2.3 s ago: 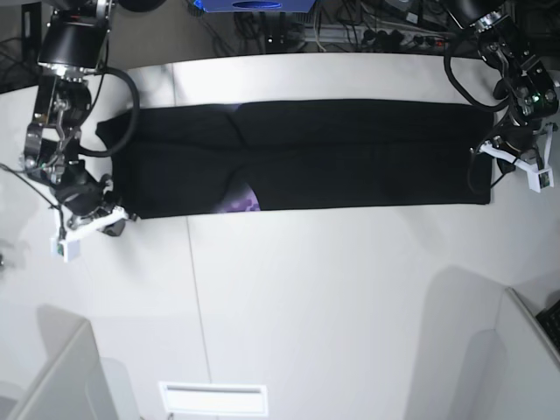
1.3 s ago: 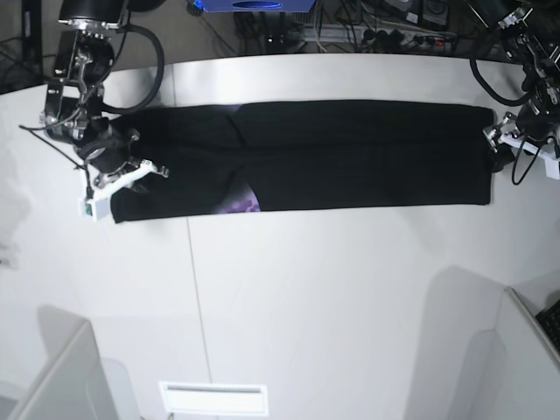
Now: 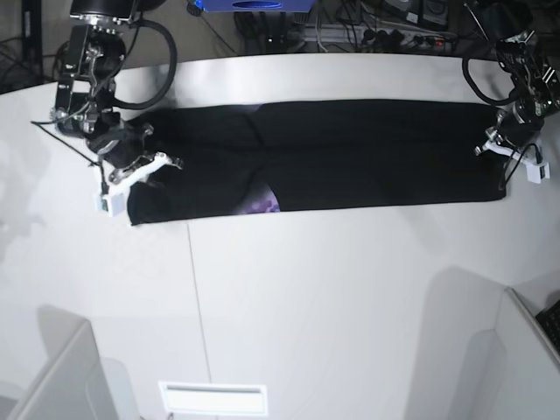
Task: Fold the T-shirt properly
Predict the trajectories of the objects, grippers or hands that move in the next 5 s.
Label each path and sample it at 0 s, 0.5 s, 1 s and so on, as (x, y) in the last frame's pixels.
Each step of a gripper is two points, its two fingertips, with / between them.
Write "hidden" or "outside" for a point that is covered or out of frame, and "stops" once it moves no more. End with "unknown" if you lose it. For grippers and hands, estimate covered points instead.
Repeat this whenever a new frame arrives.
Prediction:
black T-shirt with sun print: (313, 158) (326, 158) (315, 158) (301, 159) (288, 159) (280, 159) stops
robot's left gripper: (488, 167)/(486, 168) (500, 171)/(497, 172) (474, 174)/(470, 174) (427, 169)/(424, 169) (372, 171)/(368, 171) (343, 173)/(340, 172) (328, 171)/(324, 171) (329, 178)/(325, 177) (314, 182)/(274, 171) (377, 168)/(377, 168) (467, 147)/(467, 147)
robot's right gripper: (162, 190)/(162, 190) (163, 188)/(163, 188) (163, 188)/(163, 188) (163, 188)/(163, 188) (163, 188)/(163, 188) (163, 184)/(163, 183) (163, 184)/(163, 184) (163, 184)/(163, 184) (163, 184)/(163, 184) (172, 188)/(156, 184) (171, 201)/(143, 190)

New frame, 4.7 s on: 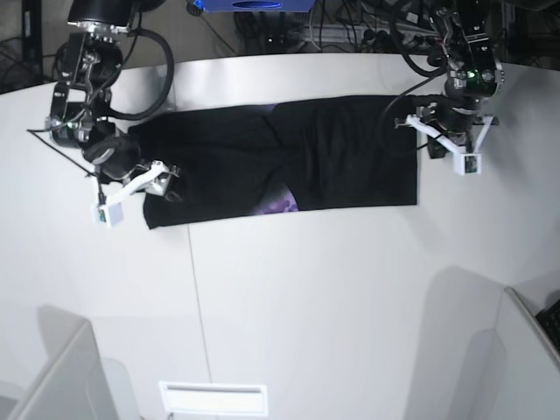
black T-shirt with sun print: (278, 158) (278, 158) (278, 158) (277, 158) (280, 157) (299, 153) (309, 156) (300, 159) (303, 158) stops
robot's left gripper: (429, 157)/(428, 157) (466, 141)/(466, 141) (461, 153)/(461, 153) (435, 159)/(435, 159) (415, 167)/(415, 167) (393, 168)/(393, 168) (372, 166)/(372, 166) (350, 170)/(349, 170) (351, 171)/(351, 171) (351, 169)/(351, 169) (389, 158)/(389, 158)
robot's right gripper: (177, 203)/(147, 195) (161, 195)/(133, 184) (174, 182)/(152, 178) (172, 182)/(169, 182) (174, 192)/(170, 191) (236, 183)/(232, 184) (291, 190)/(287, 191) (298, 203)/(294, 204) (329, 193)/(325, 194) (348, 185)/(344, 186) (340, 183)/(336, 184)

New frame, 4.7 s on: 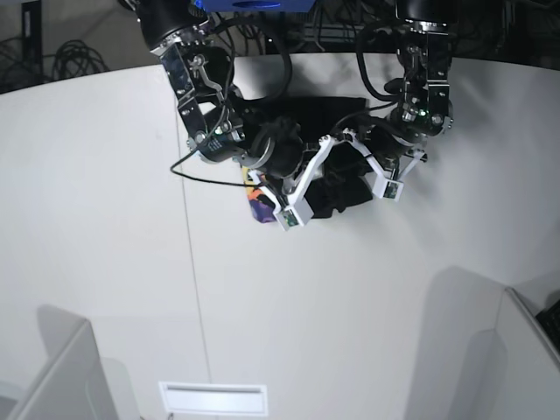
robot's left gripper: (352, 169)/(352, 169) (432, 145)/(431, 145) (481, 124)/(481, 124) (493, 120)/(493, 120) (491, 123)/(491, 123) (458, 128)/(458, 128) (440, 142)/(415, 143) (400, 156)/(364, 150) (362, 162)/(334, 167) (342, 162)/(336, 163) (337, 162)/(330, 159)
robot's right gripper: (342, 185)/(338, 186) (340, 184)/(336, 185) (347, 180)/(331, 183) (385, 165)/(357, 177) (421, 141)/(396, 163) (327, 182)/(327, 182) (291, 182)/(291, 182) (286, 180)/(286, 180) (272, 175)/(272, 175) (195, 170)/(195, 170) (137, 165)/(137, 165)

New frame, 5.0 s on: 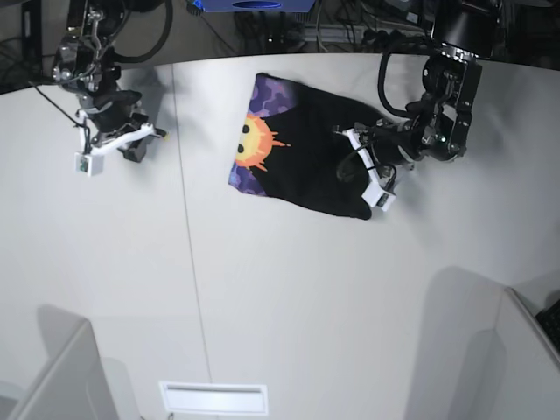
black T-shirt with sun print: (306, 147) (303, 142) (300, 137) (294, 147) (290, 155) (286, 161) (286, 168) (296, 180) (302, 186) stops
robot's left gripper: (337, 162)/(330, 159) (309, 162)/(305, 155) (298, 167)/(297, 158) (286, 178)/(286, 170) (285, 194)/(284, 186) (285, 193)/(284, 185) (289, 204)/(287, 191) (308, 251)/(303, 211) (285, 302)/(271, 271) (397, 221)/(397, 221) (364, 203)/(364, 203)
robot's right gripper: (137, 165)/(137, 165) (99, 148)/(99, 148) (96, 126)/(95, 126) (97, 128)/(97, 128) (96, 133)/(96, 133) (96, 132)/(96, 132) (96, 132)/(96, 132) (105, 138)/(105, 138) (120, 137)/(120, 137) (147, 148)/(147, 148) (147, 139)/(147, 139)

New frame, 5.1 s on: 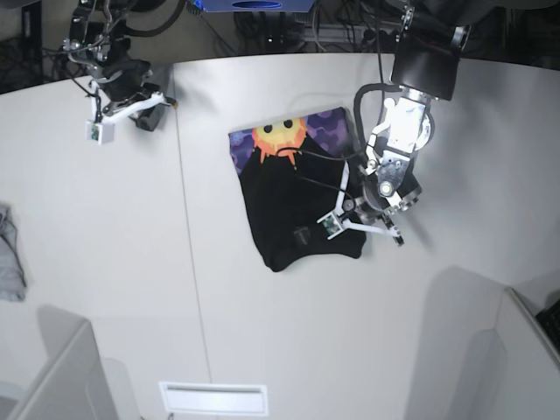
black T-shirt with sun print: (297, 186) (284, 189) stops
robot's left gripper: (354, 206)/(354, 206) (335, 219)/(335, 219) (363, 172)/(363, 172) (337, 157)/(337, 157) (375, 181)/(375, 181) (378, 153)/(377, 153) (366, 72)/(366, 72) (379, 5)/(379, 5) outside outside (376, 5)/(376, 4)
robot's right gripper: (148, 135)/(148, 135) (146, 130)/(146, 130) (144, 132)/(144, 132) (144, 132)/(144, 132) (145, 131)/(145, 131) (138, 126)/(138, 126) (130, 60)/(130, 60) (136, 5)/(136, 5) outside outside (167, 4)/(167, 4)

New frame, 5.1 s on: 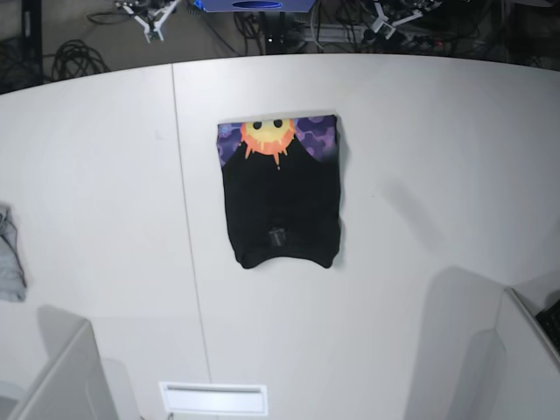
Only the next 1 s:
robot's left gripper: (368, 9)/(368, 9) (350, 22)/(350, 22) (350, 18)/(349, 18)
robot's right gripper: (172, 14)/(172, 14) (187, 9)/(187, 9) (197, 10)/(197, 10)

